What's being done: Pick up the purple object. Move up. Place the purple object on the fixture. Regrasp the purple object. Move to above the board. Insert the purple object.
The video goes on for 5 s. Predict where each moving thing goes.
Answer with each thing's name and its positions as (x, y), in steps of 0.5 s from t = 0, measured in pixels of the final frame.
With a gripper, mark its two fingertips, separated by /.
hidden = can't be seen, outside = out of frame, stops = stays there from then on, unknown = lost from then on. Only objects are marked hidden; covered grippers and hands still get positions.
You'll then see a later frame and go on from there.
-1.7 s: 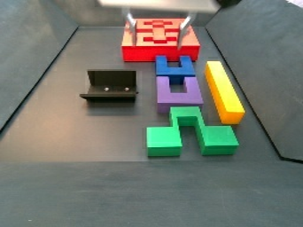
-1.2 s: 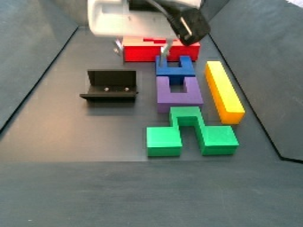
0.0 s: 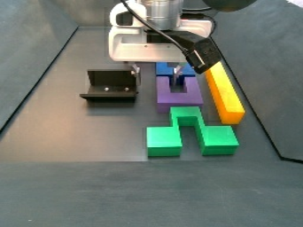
purple U-shaped block: (179, 94) (177, 94) (175, 94) (176, 94) (177, 94) (179, 93) (179, 75) (163, 54) (147, 32) (131, 28) (122, 32)
gripper: (138, 82)/(170, 83) (141, 85)/(173, 85) (150, 85)/(164, 85) (150, 85)/(164, 85) (152, 86)/(166, 86) (152, 87)/(166, 87) (153, 70)/(169, 71) (137, 50)/(153, 50) (119, 23)/(136, 22) (107, 14)/(124, 14) (96, 16)/(114, 17)

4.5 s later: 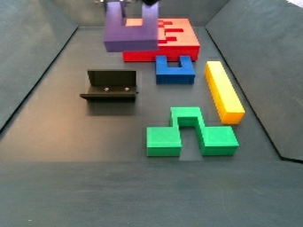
purple U-shaped block: (131, 28) (122, 32) (108, 46) (105, 56) (108, 64) (111, 72) stops
gripper: (107, 14)/(124, 14) (96, 16)/(114, 17) (84, 28)/(100, 30) (80, 44)/(96, 46) (86, 57)/(102, 58) (83, 59)/(111, 61) (72, 43)/(109, 46) (59, 13)/(100, 14) outside outside outside

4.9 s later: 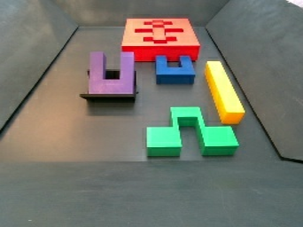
gripper: outside outside (70, 8)/outside outside/(101, 3) (60, 3)/(98, 8) (66, 27)/(101, 30) (68, 42)/(102, 43) (76, 55)/(110, 56) (78, 62)/(112, 63) (88, 63)/(103, 63) (84, 59)/(100, 59)

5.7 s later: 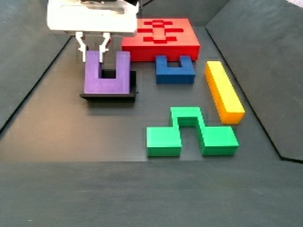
purple U-shaped block: (107, 73) (101, 50) (88, 1) hidden hidden hidden hidden hidden hidden hidden (157, 1)
gripper: (85, 62)/(100, 62) (76, 38)/(93, 39) outside outside outside outside outside outside outside outside outside

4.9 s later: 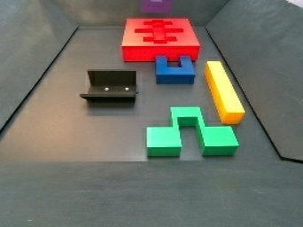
purple U-shaped block: (156, 0) (158, 3) (157, 7) (156, 10) (157, 10) (159, 8) (160, 9) (161, 9) (159, 10) stops

